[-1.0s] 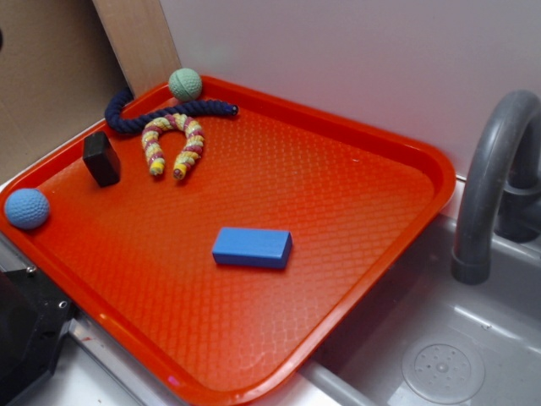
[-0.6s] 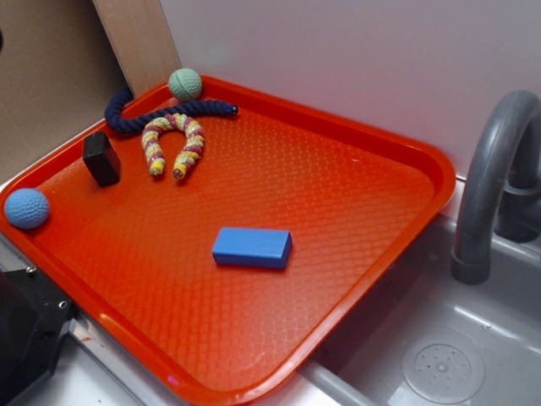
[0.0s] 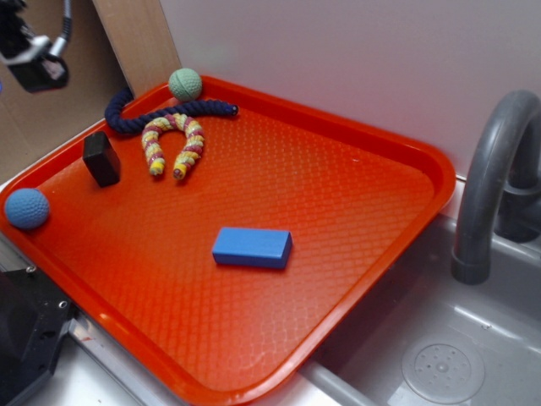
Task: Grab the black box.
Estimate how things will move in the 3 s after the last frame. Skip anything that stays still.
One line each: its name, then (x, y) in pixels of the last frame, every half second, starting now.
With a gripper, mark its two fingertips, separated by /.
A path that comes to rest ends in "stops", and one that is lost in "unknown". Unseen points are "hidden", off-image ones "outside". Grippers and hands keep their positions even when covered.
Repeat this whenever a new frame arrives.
black box: (101, 159) (101, 159) (101, 159) (101, 159) (123, 154) (113, 111) (121, 59)
robot's right gripper: outside/(47, 77) (31, 131)/(84, 117) (35, 128)/(89, 115) (67, 144)/(118, 132) (111, 161)/(147, 155) (135, 100)/(168, 103) (124, 4)/(155, 9)

